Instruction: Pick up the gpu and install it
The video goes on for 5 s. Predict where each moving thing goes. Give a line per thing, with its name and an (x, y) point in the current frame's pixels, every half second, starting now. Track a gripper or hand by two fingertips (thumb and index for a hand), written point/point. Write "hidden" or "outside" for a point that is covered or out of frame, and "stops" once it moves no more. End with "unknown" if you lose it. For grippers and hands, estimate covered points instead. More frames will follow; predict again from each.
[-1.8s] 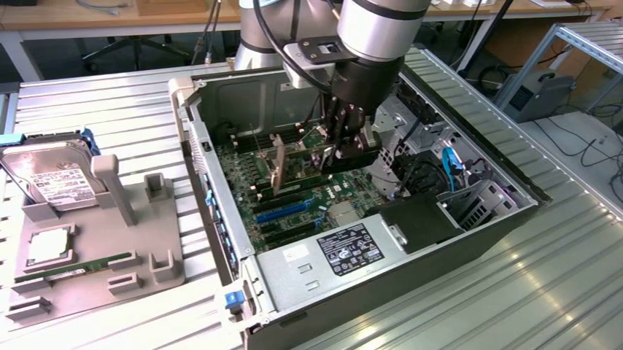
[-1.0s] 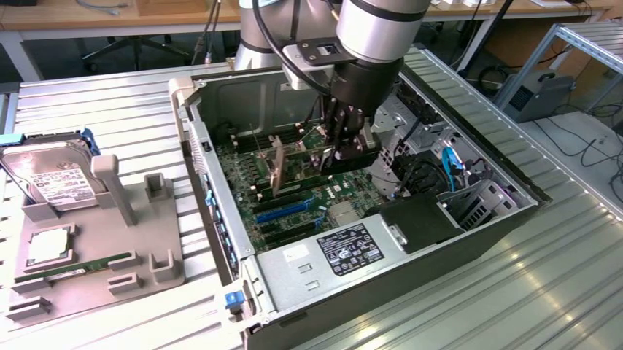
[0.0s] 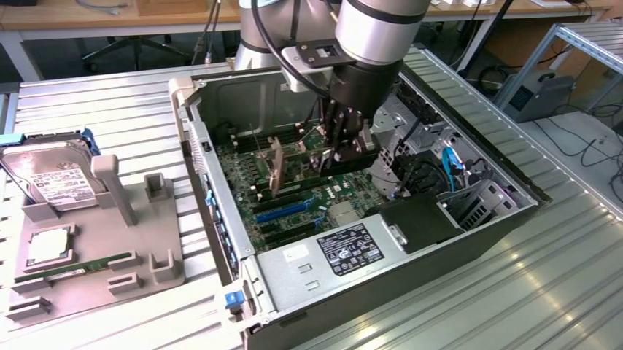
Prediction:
graphics card: (324, 165) (324, 166) (323, 167) (322, 168) (321, 168) (321, 169) (319, 170) (312, 172) (306, 175) (299, 177) (295, 179)
gripper: (329, 156)/(333, 165) (328, 157)/(333, 166) (328, 158)/(332, 167) (327, 158)/(332, 167) (326, 159)/(331, 168) (326, 160)/(331, 169) (326, 160)/(330, 169) (322, 163)/(327, 172) (310, 170)/(314, 179) (299, 170)/(303, 179) (298, 172)/(302, 180)

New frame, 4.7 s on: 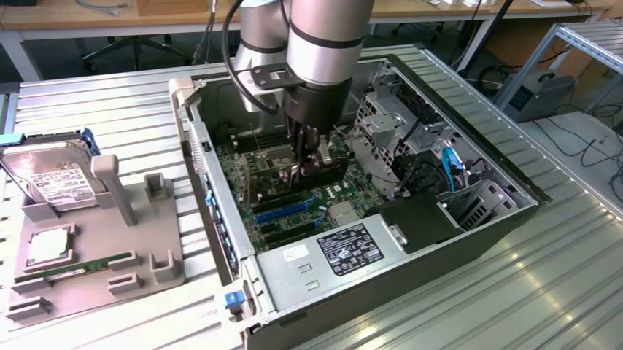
graphics card: (297, 178) (294, 179) (292, 181) (291, 183) (289, 185) (289, 187) (289, 189) (288, 190) (288, 192) stops
gripper: (299, 171)/(303, 179) (297, 172)/(301, 181) (294, 174)/(298, 182) (293, 176)/(296, 184) (292, 178)/(295, 186) (291, 180)/(295, 188) (291, 181)/(295, 190) (291, 183)/(294, 191) (290, 185)/(294, 194) (289, 187)/(292, 196) (285, 189)/(289, 198)

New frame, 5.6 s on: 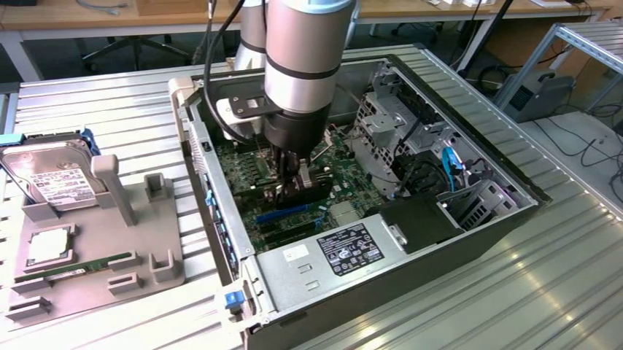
human hand: outside outside outside (603, 262)/(615, 245) (602, 263)/(615, 246) (604, 265)/(617, 247) (606, 267)/(620, 249) (609, 269)/(621, 252) stops

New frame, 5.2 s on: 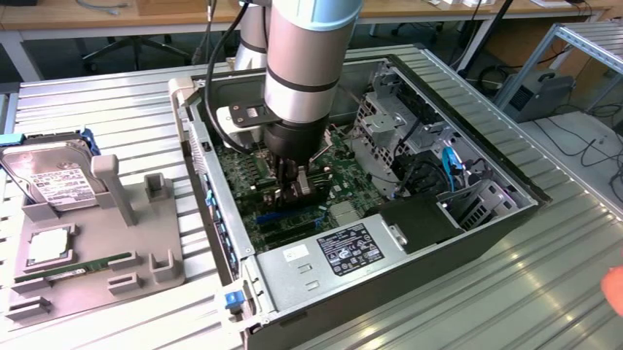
human hand: (612, 270)/(622, 256) (611, 270)/(621, 253) (615, 272)/(622, 260) (617, 273)/(622, 265) outside outside outside (608, 228)/(616, 211) stops

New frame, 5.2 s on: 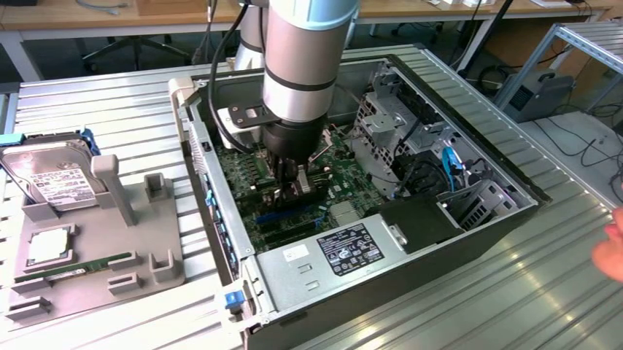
human hand: (607, 229)/(615, 212) (610, 230)/(618, 213) (612, 231)/(620, 214) (610, 253)/(620, 234) (616, 263)/(622, 251) outside outside outside outside outside outside

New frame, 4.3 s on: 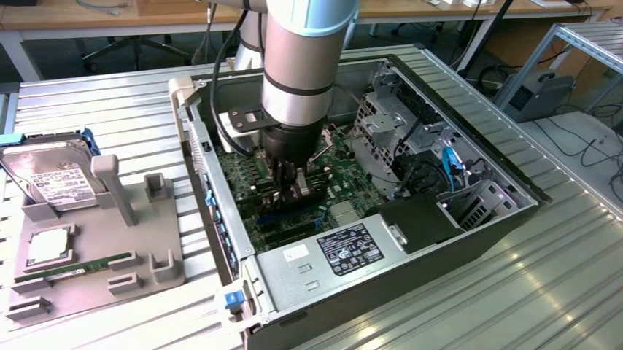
gripper: (279, 198)/(283, 206) (279, 197)/(283, 206) (277, 194)/(284, 209) (279, 182)/(286, 197) (284, 183)/(288, 192) (293, 185)/(293, 186) (294, 185)/(294, 185) (294, 185)/(294, 185) (292, 185)/(292, 186) (285, 187)/(285, 187) (278, 188)/(278, 188)

